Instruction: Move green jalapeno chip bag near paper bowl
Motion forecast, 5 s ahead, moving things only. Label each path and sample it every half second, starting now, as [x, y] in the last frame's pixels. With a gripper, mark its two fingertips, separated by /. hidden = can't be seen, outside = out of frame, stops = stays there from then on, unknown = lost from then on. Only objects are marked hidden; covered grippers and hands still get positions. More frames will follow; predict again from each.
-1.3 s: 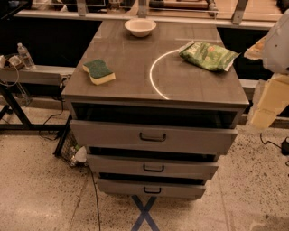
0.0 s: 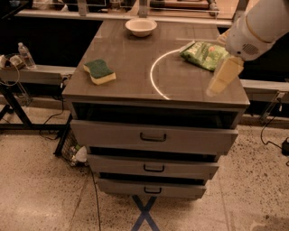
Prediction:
green jalapeno chip bag: [208, 56] [208, 56] [208, 56] [208, 56] [208, 56] [207, 56] [208, 53] [211, 41] [211, 38] [197, 38] [183, 37]
robot gripper: [210, 94]/[211, 88] [205, 75]/[207, 71] [206, 74]/[209, 69] [208, 69]/[211, 65] [208, 70]/[211, 64] [208, 69]/[211, 64] [210, 62]/[212, 60] [220, 45]/[221, 44] [221, 40]/[222, 39] [206, 38]/[207, 37] [192, 37]/[191, 36]

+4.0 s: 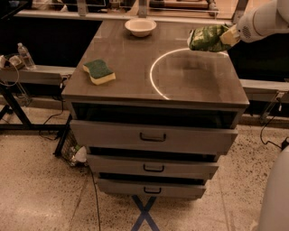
green jalapeno chip bag: [211, 38] [197, 38] [183, 37] [172, 36] [169, 36] [169, 37] [171, 38] [173, 39] stops
robot gripper: [221, 40]/[222, 39] [206, 38]/[207, 37] [192, 37]/[191, 36] [180, 35]/[179, 35] [176, 35]/[175, 34] [172, 35]/[173, 35] [168, 38]/[170, 35] [163, 40]/[168, 36] [175, 32]/[181, 30] [197, 20]/[200, 21] [223, 1]/[226, 2]

